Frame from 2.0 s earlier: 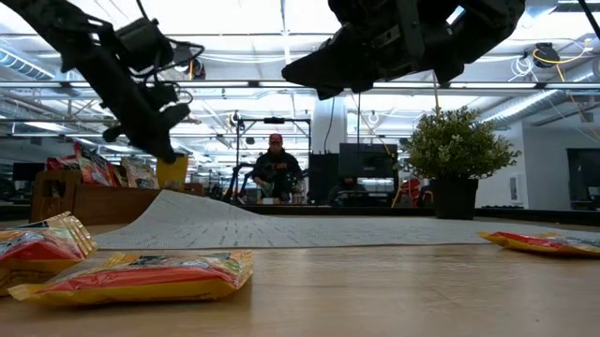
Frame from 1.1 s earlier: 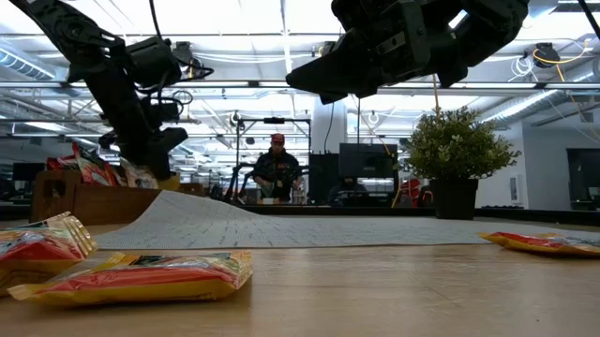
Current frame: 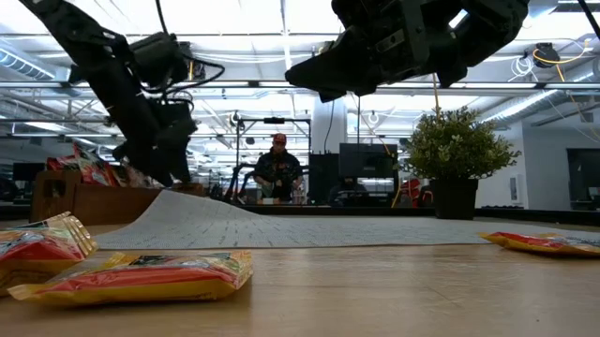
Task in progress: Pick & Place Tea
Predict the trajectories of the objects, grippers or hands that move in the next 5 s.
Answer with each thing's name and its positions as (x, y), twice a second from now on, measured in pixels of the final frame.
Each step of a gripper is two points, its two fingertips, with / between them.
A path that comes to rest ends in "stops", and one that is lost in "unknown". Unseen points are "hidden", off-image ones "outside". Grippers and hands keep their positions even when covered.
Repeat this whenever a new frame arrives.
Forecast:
robot's left gripper: (175, 185)/(191, 182) (173, 186)/(187, 186) (173, 188)/(176, 188) (177, 181)/(177, 181) (192, 173)/(193, 173) (190, 193)/(190, 193) (182, 190)/(182, 190) (177, 191)/(177, 191) (168, 176)/(168, 176) (181, 187)/(181, 187) (173, 189)/(173, 189)

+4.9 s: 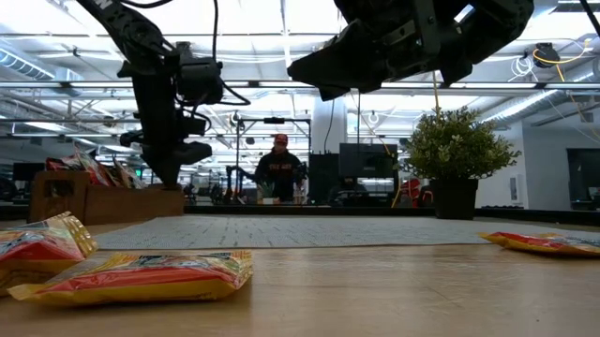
robot's left gripper: (175, 189)/(175, 189) (157, 188)/(157, 188) (138, 183)/(138, 183) (141, 181)/(142, 181) (148, 182)/(160, 186) (151, 184)/(167, 187) (153, 185)/(167, 187) (149, 192)/(164, 194) (153, 191)/(165, 193) (160, 191)/(160, 191) (177, 191)/(177, 191)

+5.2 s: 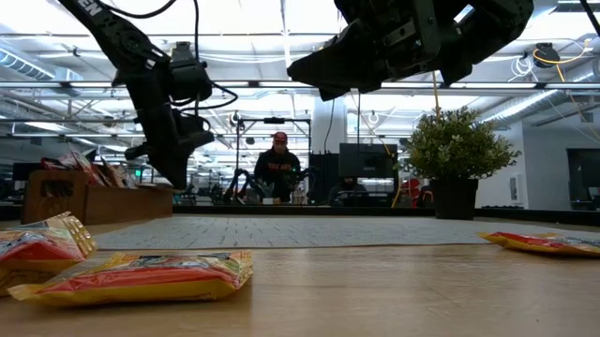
yellow tea packet: hidden (165, 166) (137, 178) hidden hidden hidden hidden (171, 192) stops
wooden box of packets: (97, 198) (97, 198) (97, 198) (97, 198) (97, 198) (97, 198) (107, 198) (120, 198) stops
red and yellow packet: (546, 244) (546, 244) (546, 244) (546, 244) (546, 244) (546, 244) (546, 244) (546, 244) (552, 242) (562, 238) (572, 239)
robot's left gripper: (184, 190)/(184, 190) (178, 149)/(178, 149) (146, 160)/(146, 160) (127, 171)/(128, 171) (126, 169)/(138, 169) (90, 182)/(109, 185) (146, 201)/(162, 199) (147, 189)/(161, 190) (171, 135)/(181, 131) (173, 122)/(184, 114) (173, 122)/(184, 115)
robot's right gripper: (285, 70)/(285, 70) (287, 74)/(287, 74) (288, 77)/(288, 77) (288, 77)/(288, 77) (288, 77)/(288, 77) (289, 81)/(289, 81) (290, 83)/(290, 83) (295, 90)/(295, 90) (393, 122)/(379, 122) (549, 227)/(482, 213) outside/(547, 271)

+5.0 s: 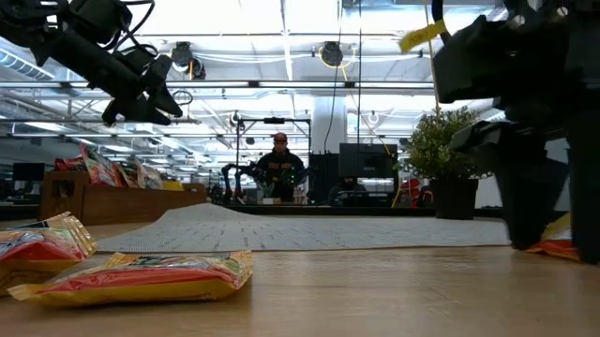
red and yellow packet: (572, 239) (595, 244) (595, 247) (454, 165) (324, 94) (254, 68) (254, 57) (252, 19) (253, 10) (253, 12) (252, 22)
robot's left gripper: (173, 122)/(184, 115) (173, 122)/(184, 115) (173, 122)/(184, 115) (173, 122)/(184, 115) (173, 122)/(184, 115) (173, 122)/(184, 115) (208, 100)/(213, 85) (227, 64)/(211, 46) (248, 37)/(235, 18) (268, 40)/(256, 22) (261, 28)/(258, 24)
robot's right gripper: outside/(547, 271) outside/(591, 182) outside outside/(597, 282) (277, 62)/(277, 63) (243, 50)/(245, 52) (242, 40)/(243, 41) outside outside outside outside

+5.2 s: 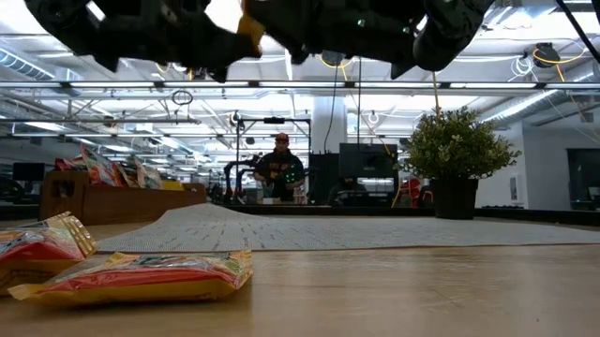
red and yellow packet: (252, 25) (226, 95) (193, 118) (180, 153) (174, 174) (172, 186) (172, 191) stops
red and yellow packet: (139, 279) (139, 279) (139, 279) (139, 279) (139, 279) (139, 279) (139, 279) (139, 279) (139, 279) (128, 279) (115, 276)
red and yellow packet: (33, 252) (33, 252) (33, 252) (33, 252) (33, 252) (33, 252) (33, 252) (33, 252) (33, 252) (12, 241) (0, 234)
robot's left gripper: (259, 43)/(259, 43) (217, 100)/(217, 100) (183, 117)/(183, 117) (159, 150)/(159, 150) (153, 162)/(153, 162) (153, 160)/(151, 161) (175, 149)/(174, 151) (218, 75)/(218, 72) (198, 101)/(197, 98) stops
robot's right gripper: outside (246, 52)/(248, 55) (253, 71)/(256, 73) (254, 84)/(257, 87) (255, 87)/(258, 89) (255, 89)/(258, 91) (256, 96)/(259, 98) (252, 89)/(251, 91) (262, 17)/(254, 25) (240, 229)/(212, 182) (127, 212)/(155, 188)

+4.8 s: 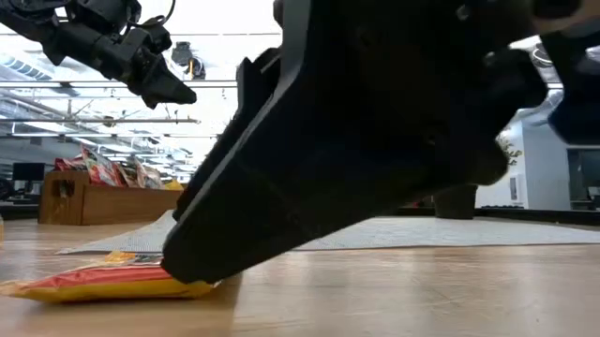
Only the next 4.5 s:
red and yellow packet: (122, 279) (105, 273) (107, 238) (180, 92) (194, 92) (207, 92) (219, 93) (219, 97) (215, 102) (197, 105)
robot's left gripper: (198, 100)/(197, 97) (198, 100)/(197, 97) (198, 100)/(197, 97) (198, 100)/(197, 97) (203, 92)/(202, 89) (205, 89)/(206, 84) (212, 94)/(213, 89) (215, 93)/(218, 78) (216, 100)/(216, 98) (209, 82)/(209, 82)
robot's right gripper: (174, 250)/(180, 214) outside/(158, 279) (168, 307)/(170, 301) (207, 114)/(207, 113) (224, 150)/(224, 150) (228, 123)/(229, 123) (220, 98)/(221, 97) (219, 105)/(219, 105) (216, 109)/(217, 108) (206, 126)/(212, 121)

